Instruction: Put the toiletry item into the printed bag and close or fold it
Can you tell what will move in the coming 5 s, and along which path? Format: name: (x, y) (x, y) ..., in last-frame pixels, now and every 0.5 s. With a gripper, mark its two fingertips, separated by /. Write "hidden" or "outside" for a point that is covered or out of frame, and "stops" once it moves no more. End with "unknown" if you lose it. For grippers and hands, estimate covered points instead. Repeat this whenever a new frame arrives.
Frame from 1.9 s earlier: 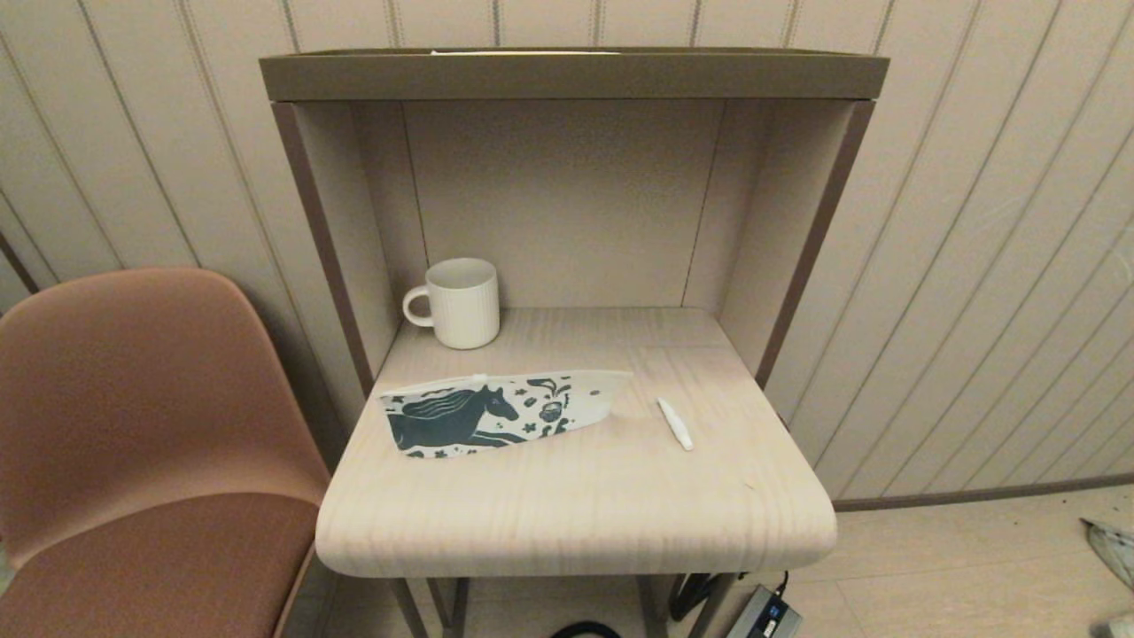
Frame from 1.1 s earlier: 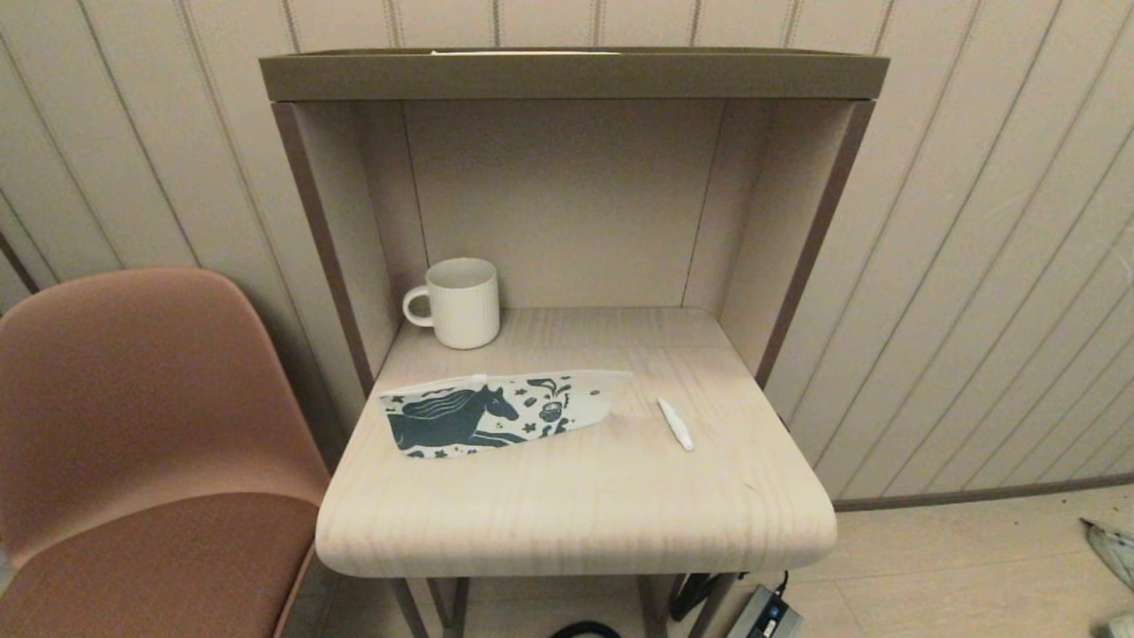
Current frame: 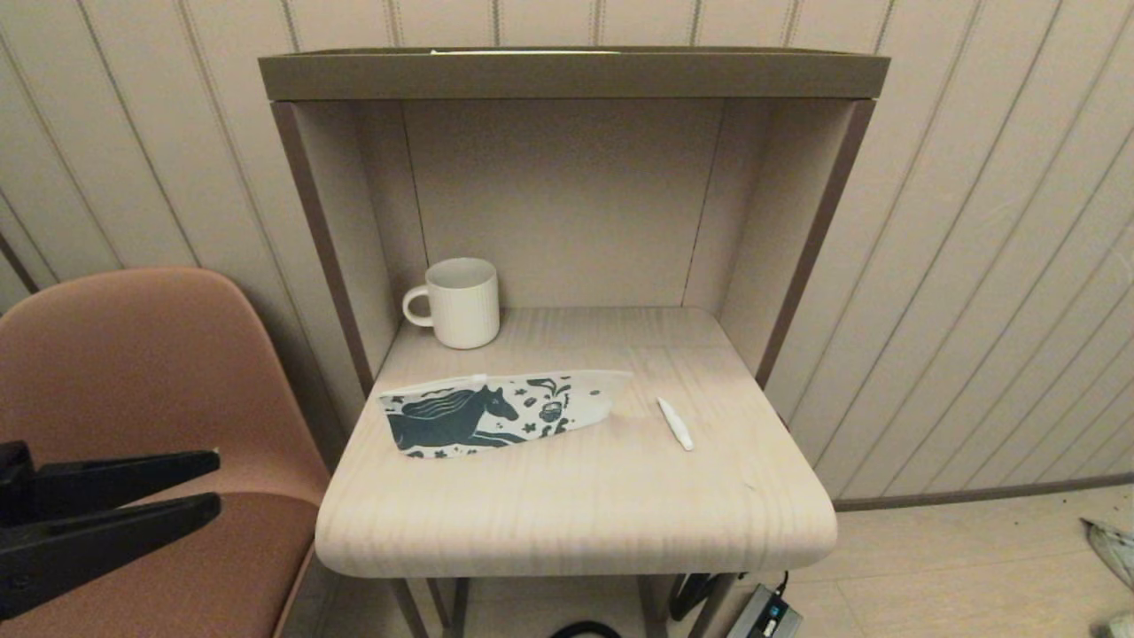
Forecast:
horse-printed zip bag: (496, 411) (496, 411) (496, 411) (496, 411) (496, 411) (496, 411) (496, 411) (499, 419) (517, 411) (536, 413) (554, 414)
robot's left gripper: (220, 452)/(220, 490) (309, 415)/(324, 489) (343, 403)/(361, 483) (380, 394)/(397, 474) (419, 380)/(438, 460) (439, 383)/(456, 465) (442, 397)/(453, 450) (447, 422)/(447, 424) (460, 413)/(460, 415) (466, 411)/(467, 413) (490, 409)/(490, 412)
robot's right gripper: outside outside outside outside outside outside outside outside outside (1070, 539)/(1071, 536) outside

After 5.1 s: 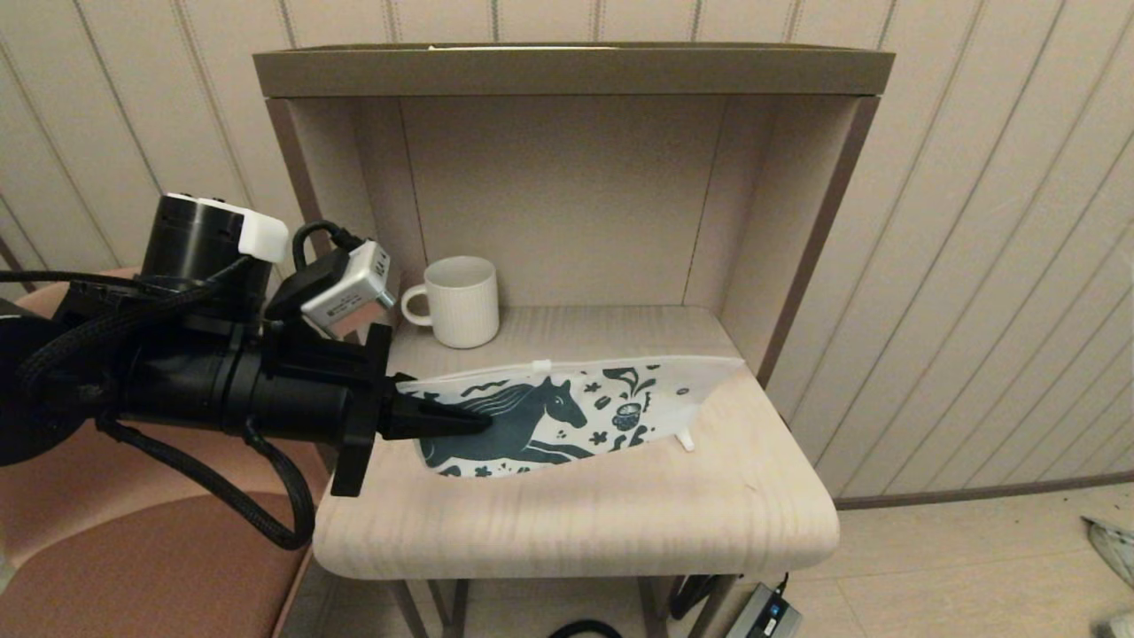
horse-printed zip bag: (556, 415) (558, 456) (570, 457) (575, 460) (577, 461) (577, 461) (578, 461) (578, 461) (578, 462) (581, 465) (586, 471)
robot's left gripper: (492, 412)/(493, 415) (488, 450)/(488, 453) (492, 449)/(492, 452) (498, 451)/(498, 454) stops
robot's right gripper: outside (775, 260)/(776, 258) (637, 411)/(639, 380) (581, 430)/(581, 426) (568, 415)/(568, 411) (564, 455)/(570, 390) (544, 476)/(557, 386) (528, 479)/(547, 386) (534, 461)/(546, 401) (542, 435)/(543, 430) (558, 442)/(559, 436)

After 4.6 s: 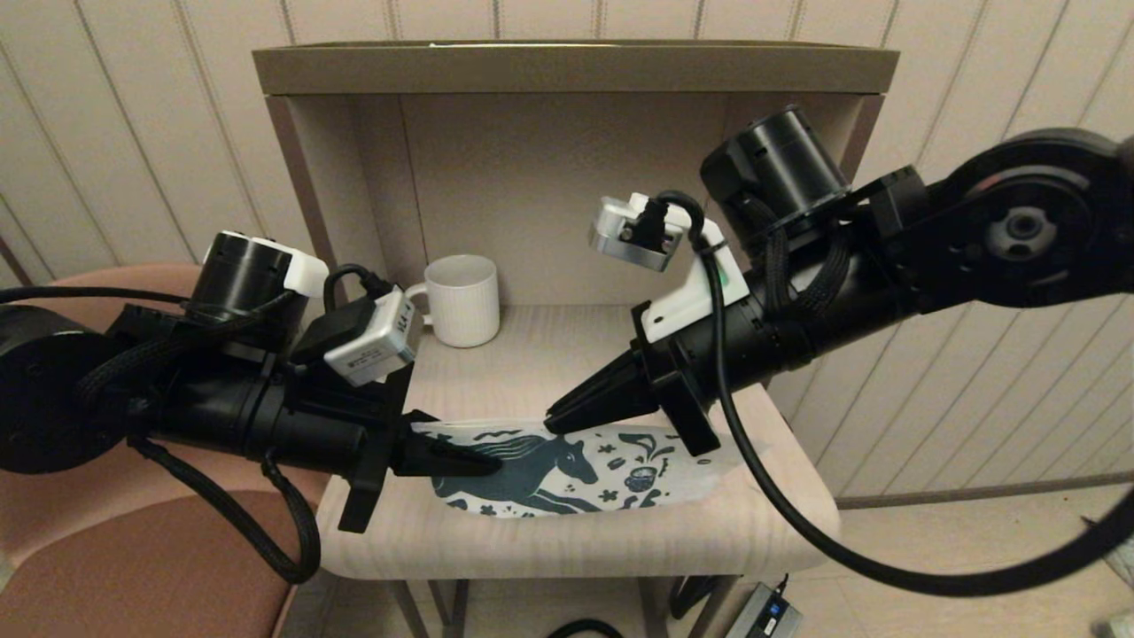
horse-printed zip bag: (581, 466) (588, 473) (594, 479) (601, 486) (601, 490) (590, 479) (578, 471) stops
robot's right gripper: (543, 435)/(544, 430) (566, 445)/(567, 439) (641, 431)/(642, 426) (708, 442)/(707, 436) (744, 453)/(743, 447) (742, 447)/(740, 434) (730, 428)/(729, 425) (749, 345)/(749, 338) (757, 340)/(757, 338) (748, 337)/(749, 331) (737, 334)/(738, 332)

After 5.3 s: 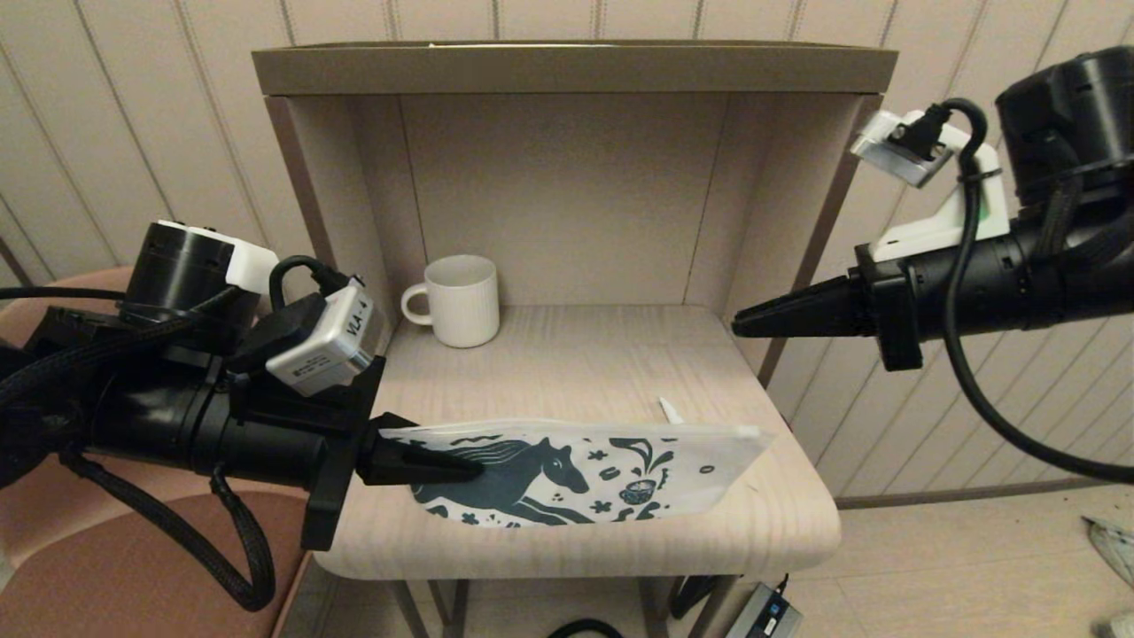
robot's right gripper: (731, 332)/(735, 325) (726, 327)/(727, 325) (722, 328)/(723, 327) (714, 346)/(727, 323) (706, 354)/(728, 317) (677, 375)/(718, 342) (657, 417)/(712, 376) (641, 437)/(698, 396) (639, 438)/(696, 399) (639, 441)/(696, 401) (657, 426)/(686, 406)

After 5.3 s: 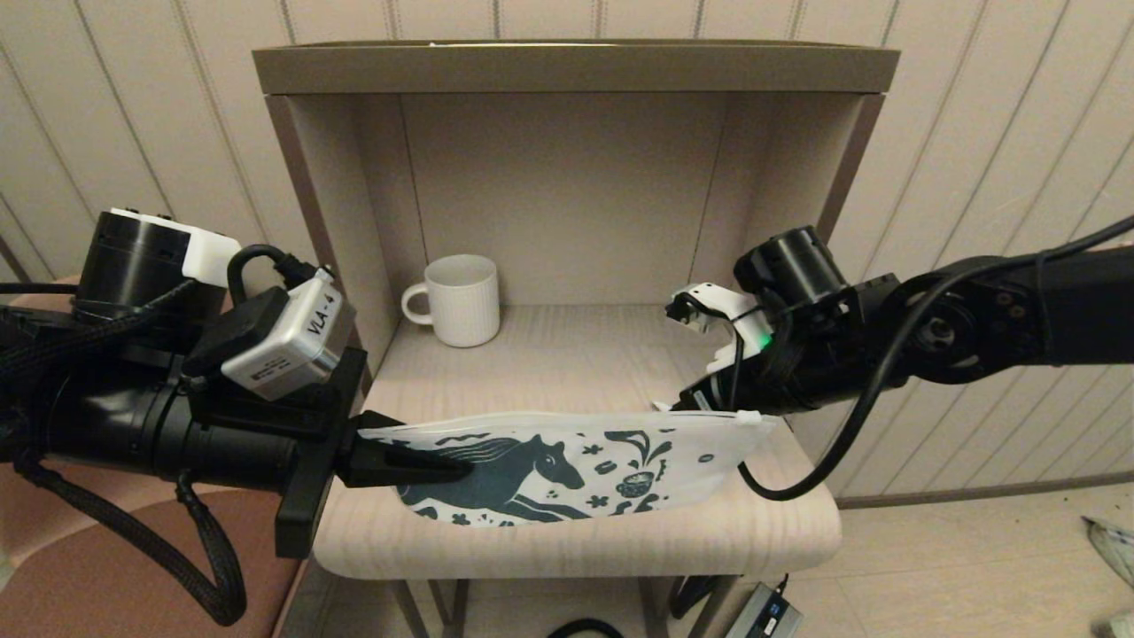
horse-printed zip bag: (565, 466) (565, 468) (569, 470) (573, 460) (576, 463) (578, 468) (578, 468) (589, 467) (605, 464) stops
small white toiletry packet: (675, 424) (677, 422) (699, 350) (699, 298) (641, 346) (660, 429) (752, 486) (756, 490) (725, 481) (703, 485) (677, 502)
robot's left gripper: (474, 459)/(474, 462) (473, 459)/(473, 463) (475, 463)/(475, 467) (503, 447)/(504, 450) (510, 448)/(511, 451) (514, 457)/(515, 460) (516, 460)/(516, 463) (517, 465)/(517, 468) (542, 448)/(542, 451) stops
robot's right gripper: (671, 419)/(673, 418) (672, 418)/(674, 417) (693, 342)/(695, 340) (688, 274)/(690, 272) (619, 337)/(621, 335) (642, 425)/(644, 423) (749, 507)/(750, 503) (730, 465)/(732, 463) (703, 486)/(705, 483) (682, 484)/(684, 482) (657, 504)/(659, 502)

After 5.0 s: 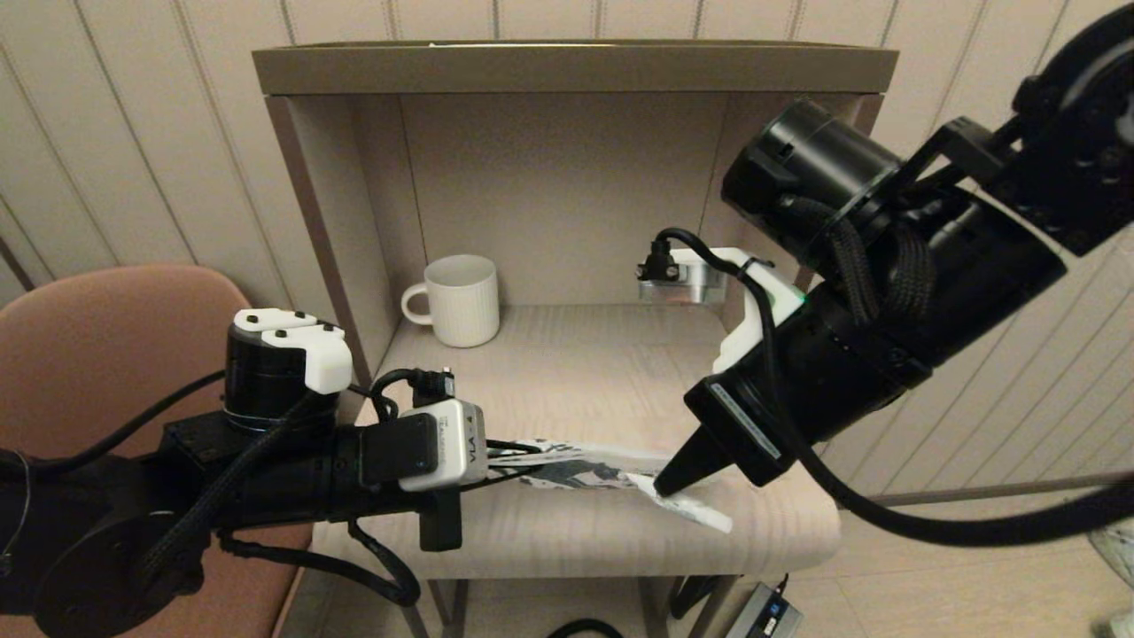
small white toiletry packet: (677, 502) (684, 490) (685, 486) (676, 491) (667, 490) (659, 484) (652, 477) (646, 468) (641, 455) hidden hidden
robot's right gripper: (657, 504)/(659, 502) (656, 489)/(658, 488) (666, 487)/(668, 485) (655, 493)/(657, 491) (647, 490)/(649, 488) (647, 478)/(649, 477) (634, 472)/(637, 471) (626, 470)/(629, 469) (623, 449)/(625, 448) (617, 448)/(619, 447) (599, 457)/(628, 444)

